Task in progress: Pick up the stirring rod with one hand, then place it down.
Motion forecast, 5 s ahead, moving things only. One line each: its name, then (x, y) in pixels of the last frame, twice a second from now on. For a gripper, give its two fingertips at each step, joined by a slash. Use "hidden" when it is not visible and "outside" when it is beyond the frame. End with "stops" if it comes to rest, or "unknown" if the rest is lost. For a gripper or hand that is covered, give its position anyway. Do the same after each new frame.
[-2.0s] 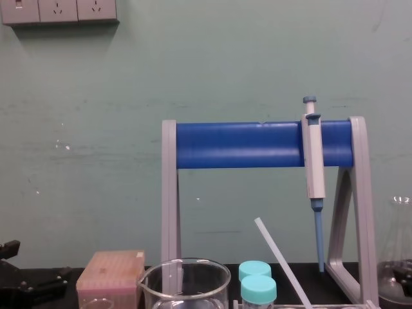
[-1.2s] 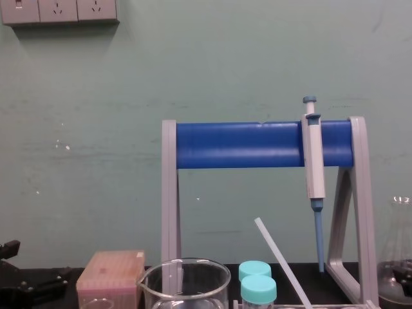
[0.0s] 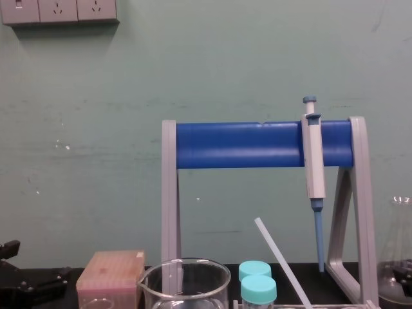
white plastic stirring rod: (302, 295) (302, 295) (302, 295) (302, 295) (302, 295) (302, 295) (302, 295) (306, 285) (312, 268) (318, 251) (341, 161)
right black gripper: (395, 274)/(411, 259) (353, 228)/(397, 214) (276, 221)/(313, 208) (253, 240)/(293, 225) (238, 250)/(278, 234) (236, 251)/(276, 234) (241, 249)/(270, 235) (252, 234)/(272, 224) (265, 211)/(279, 204) (279, 189)/(287, 184) (312, 91)/(320, 89)

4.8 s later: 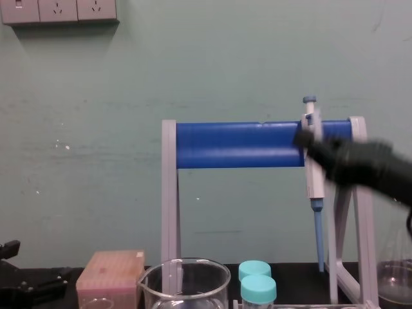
white plastic stirring rod: (329, 207) (358, 92) (359, 103) (359, 109) (356, 113) (353, 118) (350, 126) (350, 131) (340, 173) (330, 214) (320, 247)
right black gripper: (296, 138)/(304, 136) (335, 19)/(343, 18) (334, 30)/(342, 28) (333, 35)/(341, 34) (330, 39)/(338, 39) (326, 45)/(334, 44) (323, 53)/(330, 52) (321, 57)/(328, 56) (311, 101)/(318, 99) (301, 144)/(308, 141) (288, 180)/(296, 177)

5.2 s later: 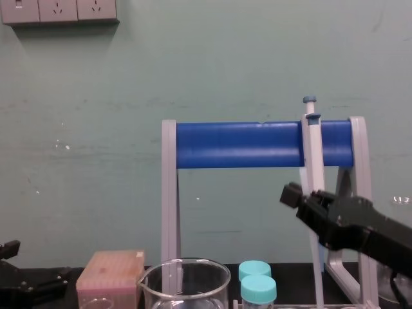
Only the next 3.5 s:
white plastic stirring rod: (315, 259) (315, 283) (320, 285) (315, 288) (311, 290) (306, 293) stops
right black gripper: (283, 194)/(290, 191) (281, 220)/(289, 217) (284, 223)/(292, 220) (316, 226)/(332, 221) (347, 230)/(372, 222) (379, 234)/(411, 223) (389, 245)/(411, 232) (395, 251)/(411, 238)

